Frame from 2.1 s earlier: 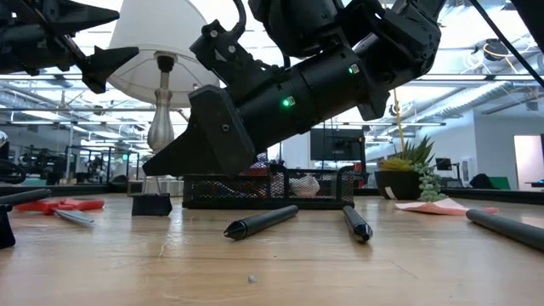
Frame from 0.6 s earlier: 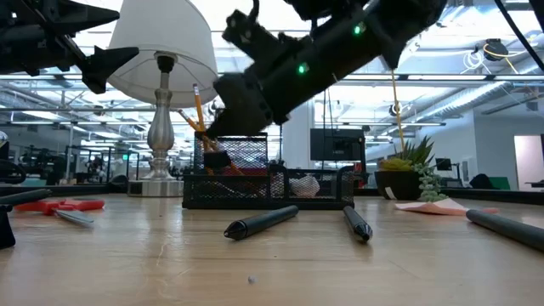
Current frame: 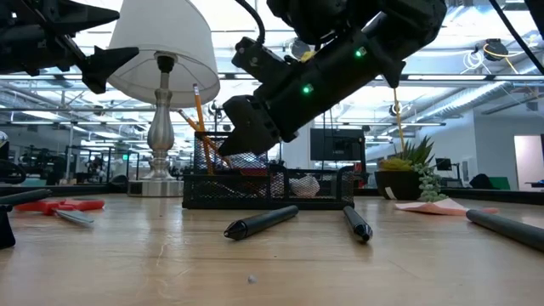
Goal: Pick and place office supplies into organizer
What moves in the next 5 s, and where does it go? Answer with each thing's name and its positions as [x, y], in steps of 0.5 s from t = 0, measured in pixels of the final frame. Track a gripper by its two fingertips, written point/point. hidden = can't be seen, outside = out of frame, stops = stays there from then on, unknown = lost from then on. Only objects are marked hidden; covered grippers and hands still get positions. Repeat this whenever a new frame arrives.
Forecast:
robot's right gripper: [224, 152]/[225, 152] [223, 152]/[225, 151] [220, 152]/[226, 149] [223, 131]/[229, 129] [309, 99]/[312, 98] [448, 53]/[448, 60] outside outside outside outside [537, 139]/[537, 140]

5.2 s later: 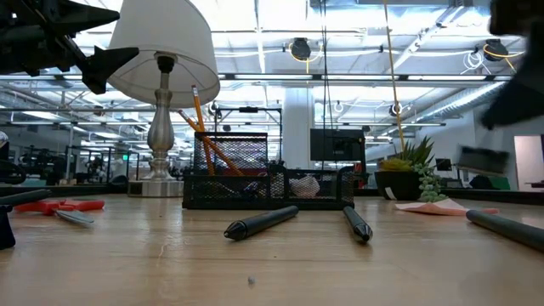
black binder clip: [483, 157] [370, 123] [295, 135] [260, 147] [243, 147] [235, 154] [228, 163] [228, 171] [230, 187] stops
orange pencil: [205, 139] [205, 139] [205, 139] [205, 139] [205, 139] [205, 139] [205, 139] [207, 142] [213, 148] [218, 152] [218, 152]
robot's right gripper: [482, 118]/[482, 119] [378, 74]/[378, 75] [302, 112]/[302, 112] [257, 110]/[257, 110] [253, 124]/[253, 124] [248, 126]/[248, 126] [240, 141]/[240, 140] [240, 140]/[241, 140] [235, 135]/[240, 134] [235, 132]/[239, 131] [287, 113]/[281, 115]

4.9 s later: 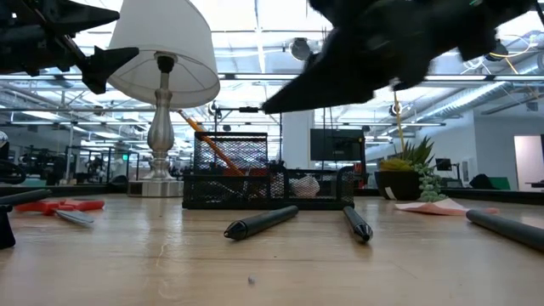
yellow binder clip: hidden hidden hidden hidden hidden hidden hidden hidden [337, 142] [267, 93] [244, 99]
black stylus pen: [513, 229] [513, 229] [513, 229] [513, 229] [513, 229] [513, 229] [513, 229] [496, 229] [479, 228] stops
robot's right gripper: [267, 111]/[264, 112] [382, 75]/[369, 90] outside outside outside outside outside [470, 204]/[466, 204] [329, 147]/[328, 147] [248, 84]/[248, 85] [235, 60]/[235, 60]

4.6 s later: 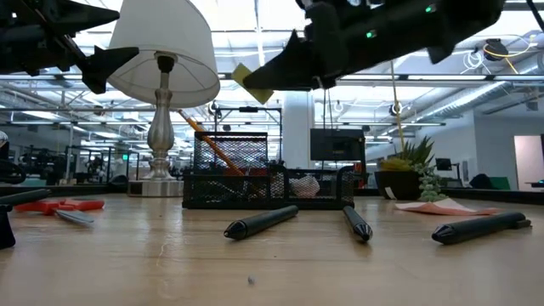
yellow binder clip: [252, 83] [242, 103] [236, 123] [238, 142] [239, 165] [237, 190] [236, 193] stops
robot's right gripper: [245, 85]/[246, 85] [234, 68]/[235, 68] [228, 133]/[229, 132] [235, 154]/[236, 154] [235, 159]/[238, 158] [235, 159]/[238, 158] [228, 142]/[229, 144] [297, 151]/[291, 158] [396, 184]/[386, 193] [421, 125]/[417, 122] [475, 154]/[471, 149]

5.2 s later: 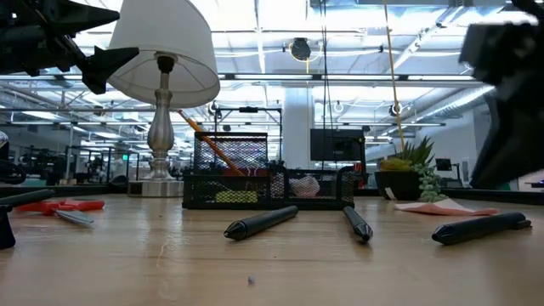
pink sticky note: [444, 207] [444, 207] [444, 207] [444, 207] [439, 206] [435, 205] [404, 177] [389, 173] [394, 209] stops
robot's right gripper: [480, 180]/[476, 175] [446, 193]/[438, 178] [442, 213]/[432, 195] [445, 216]/[437, 202] [443, 216]/[442, 215] [432, 205]/[432, 205] [390, 156]/[390, 156] [380, 124]/[380, 124] [401, 138]/[401, 138] [445, 183]/[423, 167] [428, 223]/[408, 203]

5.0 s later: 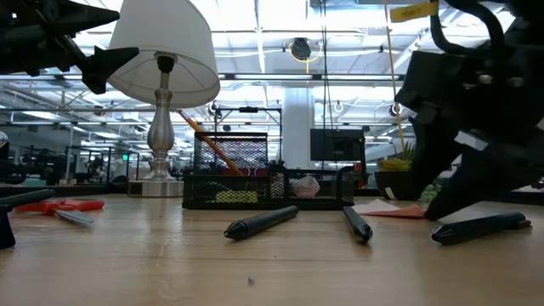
pink sticky note: [394, 209] [392, 207] [392, 203] [405, 198] [389, 169] [377, 137] [355, 144] [330, 159] [306, 175] [307, 194] [309, 198]
robot's right gripper: [428, 223]/[408, 203] [413, 228]/[402, 215] [399, 216]/[399, 216] [403, 185]/[403, 185] [392, 143]/[392, 143] [385, 113]/[385, 113] [340, 85]/[340, 85] [306, 135]/[306, 135] [300, 163]/[301, 161] [300, 166]/[301, 157] [298, 154]/[299, 146]

